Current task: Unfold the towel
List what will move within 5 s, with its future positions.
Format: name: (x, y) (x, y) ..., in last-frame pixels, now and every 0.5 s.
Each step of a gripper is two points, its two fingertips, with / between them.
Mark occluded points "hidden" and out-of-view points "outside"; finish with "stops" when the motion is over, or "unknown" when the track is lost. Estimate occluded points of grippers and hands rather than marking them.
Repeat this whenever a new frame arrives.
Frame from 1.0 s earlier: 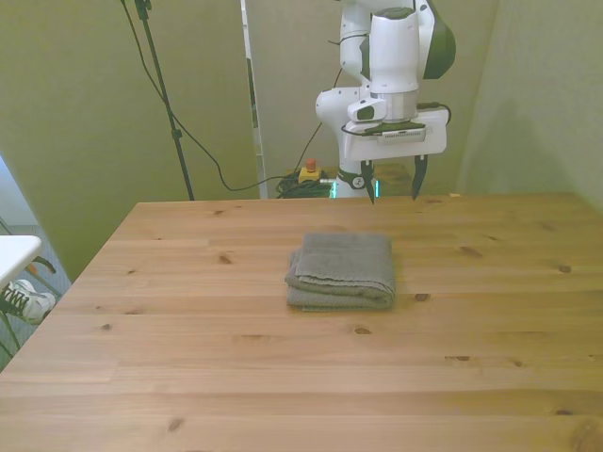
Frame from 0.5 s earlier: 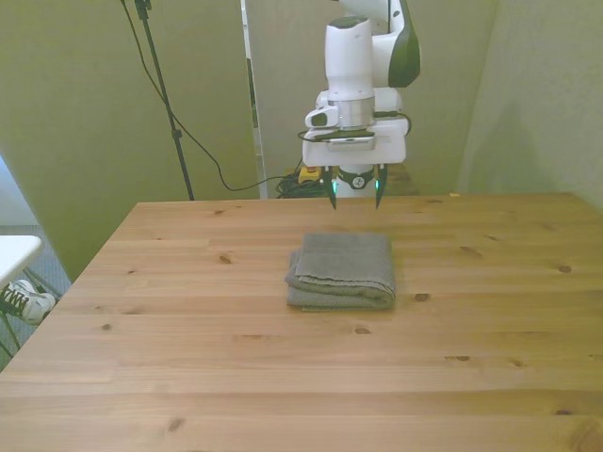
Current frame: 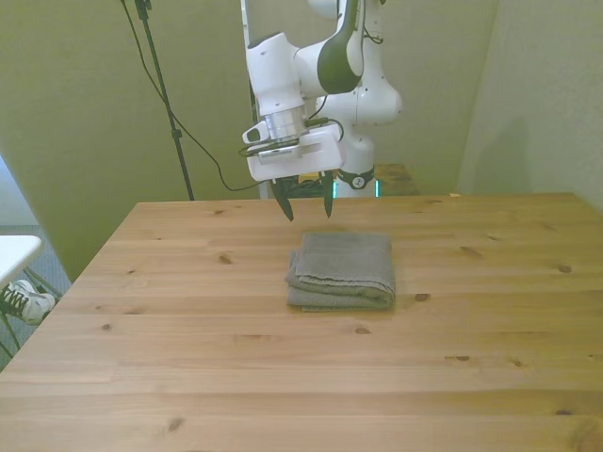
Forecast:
grey towel: (342, 272) (342, 272) (342, 272) (342, 272) (342, 272) (343, 271) (344, 271) (345, 268) (353, 261) (372, 264) (382, 266)
gripper: (293, 216)/(328, 213) (288, 241)/(320, 234) (299, 245)/(332, 236) (306, 244)/(339, 234) (306, 244)/(339, 234) (313, 243)/(334, 236) (320, 240)/(326, 238) (324, 229)/(324, 229) (375, 201)/(375, 201) (424, 197)/(424, 197) (447, 204)/(447, 204)

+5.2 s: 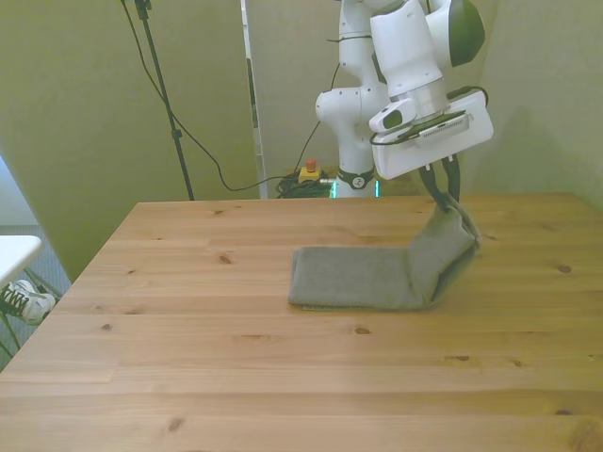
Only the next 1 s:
grey towel: (386, 266) (395, 273) (401, 278)
gripper: (447, 206)/(452, 204) (441, 210)/(462, 201) (413, 208)/(447, 201)

